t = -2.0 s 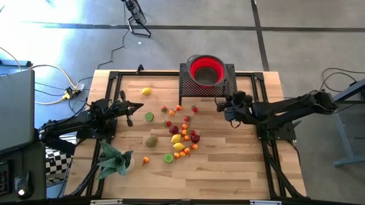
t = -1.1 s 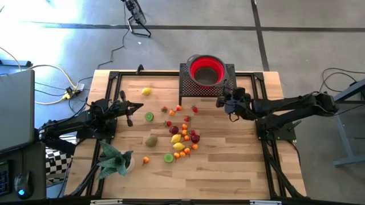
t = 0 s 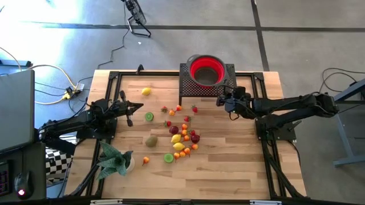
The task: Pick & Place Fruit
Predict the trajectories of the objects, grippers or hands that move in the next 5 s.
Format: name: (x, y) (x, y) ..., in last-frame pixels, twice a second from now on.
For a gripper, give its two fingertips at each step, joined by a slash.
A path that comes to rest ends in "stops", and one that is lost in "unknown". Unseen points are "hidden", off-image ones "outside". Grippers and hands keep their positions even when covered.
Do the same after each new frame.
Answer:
robot's right gripper: (224, 92)/(224, 92) (226, 91)/(226, 91) (228, 90)/(228, 90) (228, 92)/(228, 92) (229, 91)/(229, 91) (226, 92)/(226, 92) (227, 92)/(227, 92) (226, 93)/(226, 93) (222, 96)/(222, 96) (213, 111)/(213, 111) (213, 114)/(213, 114)

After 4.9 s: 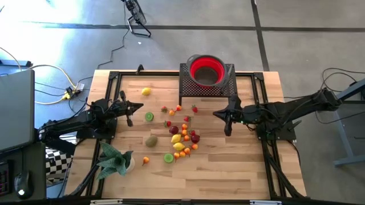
robot's left gripper: (144, 105)/(144, 105) (144, 105)/(144, 105) (144, 105)/(144, 105) (142, 100)/(142, 100) (142, 100)/(142, 100) (142, 100)/(142, 100) (140, 96)/(140, 96) (144, 99)/(144, 99) (146, 93)/(146, 93) (148, 88)/(148, 88) (145, 85)/(145, 85)
robot's right gripper: (213, 113)/(213, 113) (213, 114)/(213, 114) (213, 111)/(213, 111) (221, 107)/(221, 107) (224, 107)/(224, 107) (226, 110)/(226, 110) (228, 101)/(228, 101) (228, 101)/(228, 101) (228, 99)/(228, 99) stops

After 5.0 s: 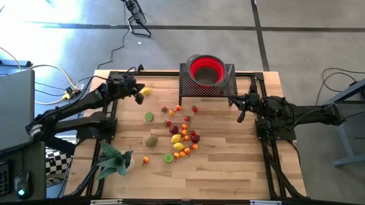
robot's left gripper: (145, 85)/(145, 85) (142, 86)/(142, 86) (145, 82)/(145, 82) (145, 81)/(145, 82) (141, 84)/(145, 88) (141, 82)/(148, 88) (140, 82)/(147, 87) (142, 87)/(149, 92) stops

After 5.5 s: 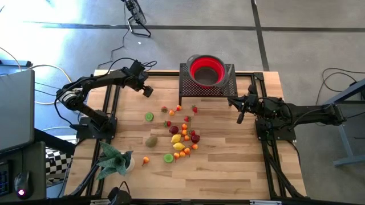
yellow lemon: hidden (146, 91) hidden hidden hidden hidden hidden hidden hidden hidden (151, 77)

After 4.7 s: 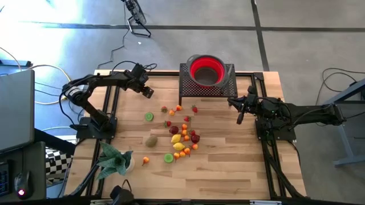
yellow lemon: hidden (151, 77) (159, 58) (169, 54) (183, 52) (199, 51) (205, 63) (205, 67) stops
robot's left gripper: (145, 90)/(150, 93) (153, 78)/(157, 81) (161, 57)/(164, 61) (173, 52)/(176, 58) (187, 50)/(189, 56) (203, 51)/(205, 57) (207, 63)/(210, 69) (205, 66)/(208, 72) stops

